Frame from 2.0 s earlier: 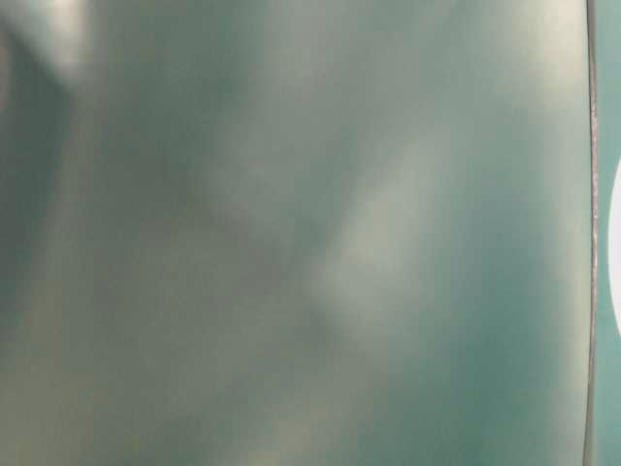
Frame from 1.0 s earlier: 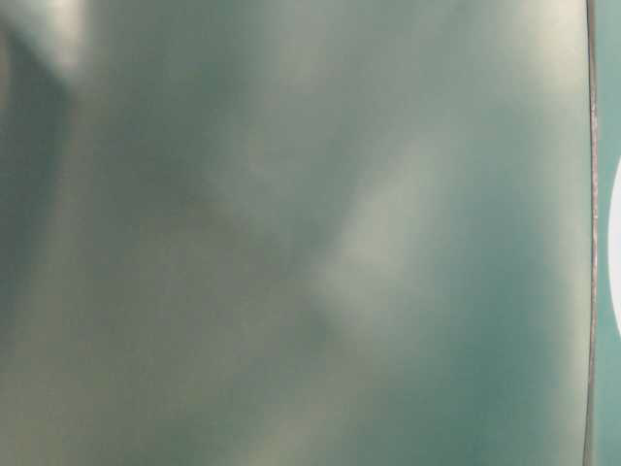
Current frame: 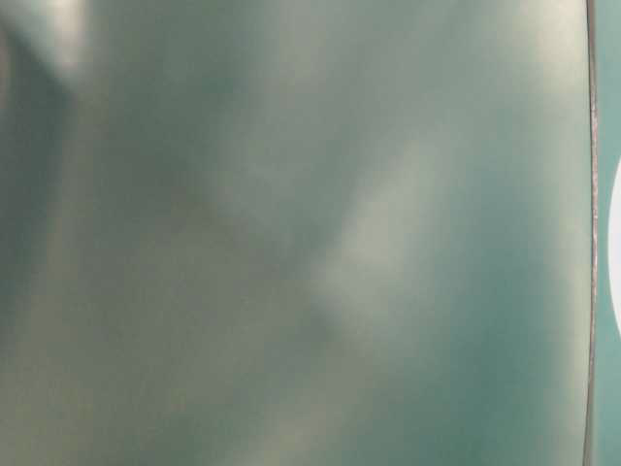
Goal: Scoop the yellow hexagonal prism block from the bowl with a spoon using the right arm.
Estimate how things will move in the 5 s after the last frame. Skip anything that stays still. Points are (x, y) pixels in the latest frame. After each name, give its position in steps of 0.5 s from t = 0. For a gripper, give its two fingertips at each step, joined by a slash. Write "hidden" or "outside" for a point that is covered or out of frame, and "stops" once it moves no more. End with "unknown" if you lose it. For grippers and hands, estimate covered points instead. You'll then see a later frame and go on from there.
red plastic spoon: hidden hidden hidden hidden (576, 99) (601, 108) (605, 111) (602, 119) (604, 143) (600, 175) (607, 205)
robot's right gripper: outside outside outside (517, 15)/(516, 30) (563, 92)/(555, 96) (602, 103)/(588, 100) outside/(615, 123) outside outside outside/(619, 195) (614, 241)/(600, 224)

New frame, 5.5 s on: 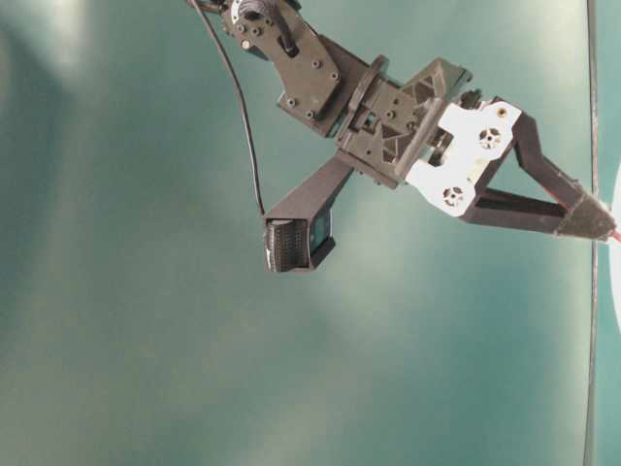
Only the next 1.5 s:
red plastic spoon: (614, 235) (527, 222) (439, 210) (398, 196)
yellow hexagonal block: hidden hidden (434, 281) (399, 260)
robot's right gripper: (603, 254)/(591, 236) (583, 255)/(574, 238) (420, 198)/(430, 192) (370, 158)/(385, 158)

